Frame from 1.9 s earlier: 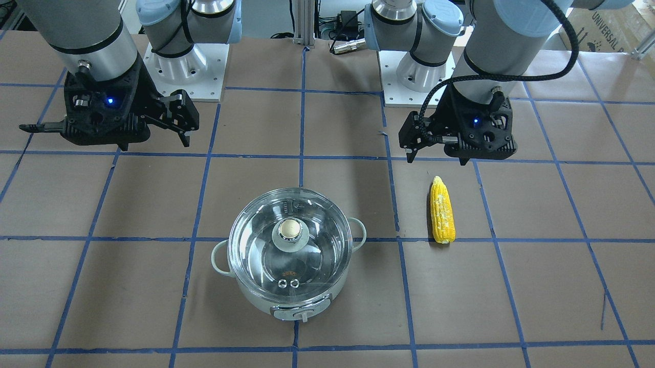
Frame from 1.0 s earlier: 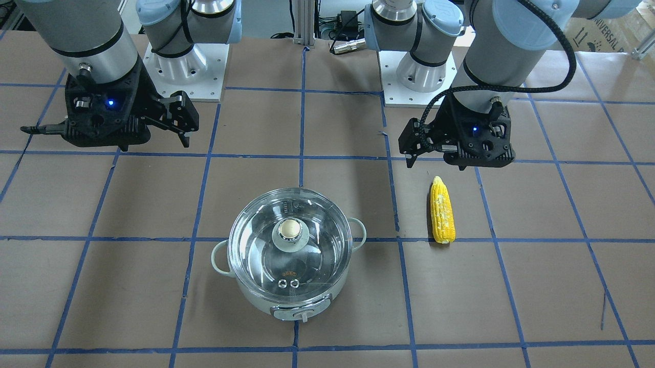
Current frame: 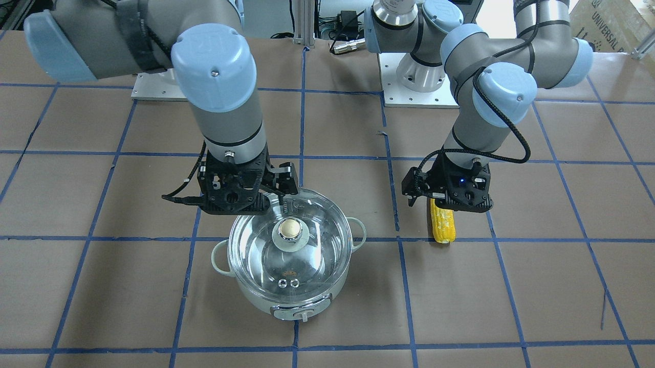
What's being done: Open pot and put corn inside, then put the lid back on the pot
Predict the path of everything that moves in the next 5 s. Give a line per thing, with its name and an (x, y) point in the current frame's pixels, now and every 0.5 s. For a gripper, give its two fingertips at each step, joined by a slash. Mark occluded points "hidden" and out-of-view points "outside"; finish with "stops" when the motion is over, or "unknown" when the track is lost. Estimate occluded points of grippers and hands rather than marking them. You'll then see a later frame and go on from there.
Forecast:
glass pot lid: (290, 241) (290, 241) (290, 241) (286, 240) (278, 237) (219, 241) (157, 250) (128, 260) (127, 264) (130, 267) (128, 271)
yellow corn cob: (442, 211) (442, 211) (442, 211) (441, 210) (439, 210) (444, 210) (443, 200) (430, 182) (372, 194) (316, 212) (302, 229)
robot's left gripper: (453, 206)/(412, 202) (464, 211)/(426, 205) (464, 224)/(428, 216) (459, 227)/(425, 218) (456, 226)/(426, 219) (446, 224)/(435, 222) (469, 213)/(462, 212) (452, 197)/(445, 197) (369, 215)/(363, 215) (326, 233)/(319, 234) (314, 260)/(307, 261)
robot's right gripper: (280, 201)/(231, 201) (305, 218)/(259, 217) (316, 227)/(272, 226) (308, 230)/(279, 230) (303, 223)/(278, 223) (241, 223)/(213, 223) (145, 236)/(117, 237) (133, 251)/(106, 253) (137, 251)/(111, 254) (139, 255)/(113, 259) (137, 259)/(111, 263)

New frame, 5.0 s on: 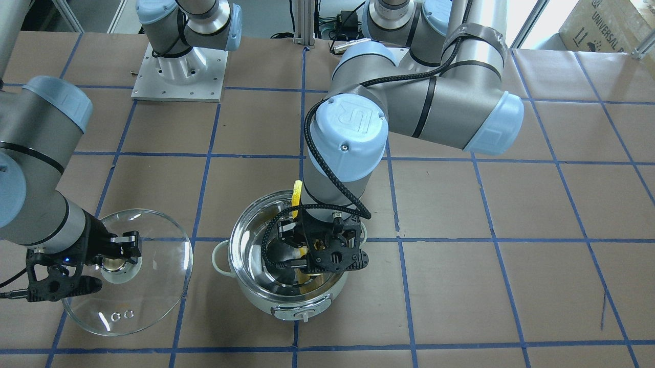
glass pot lid: (128, 271) (128, 271) (128, 271) (139, 267) (184, 252) (228, 237) (251, 240) (273, 242) (289, 244) stops
yellow corn cob: (303, 228) (297, 235) (291, 241) (288, 247) (292, 250) (297, 254) stops
robot's left gripper: (315, 257)/(308, 258) (303, 276)/(296, 277) (315, 268)/(278, 273) (330, 256)/(283, 259) (406, 247)/(356, 244) (455, 193)/(407, 189) (482, 180)/(435, 178) (478, 172)/(433, 175) (480, 176)/(435, 179) (480, 180)/(435, 182) (487, 183)/(442, 186)
robot's right gripper: (137, 259)/(111, 263) (139, 258)/(112, 263) (139, 258)/(112, 263) (135, 260)/(107, 265) (143, 249)/(113, 254) (245, 218)/(217, 220) (292, 219)/(266, 219) (302, 227)/(277, 227) (303, 232)/(278, 231) stops

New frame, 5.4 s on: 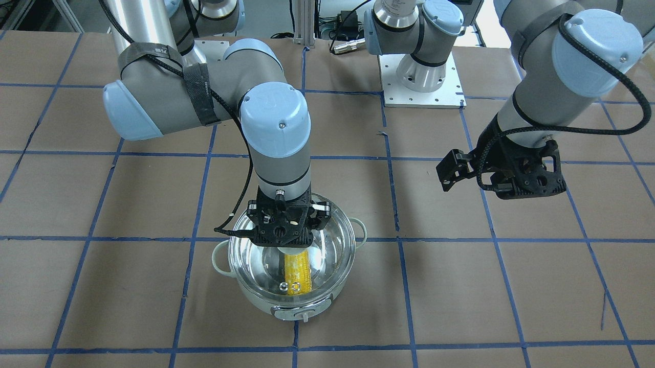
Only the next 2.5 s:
robot's right gripper: (307, 233)/(283, 232) (305, 230)/(281, 229) (304, 228)/(280, 227) (309, 229)/(273, 228) (312, 233)/(265, 233) (262, 213)/(210, 218)

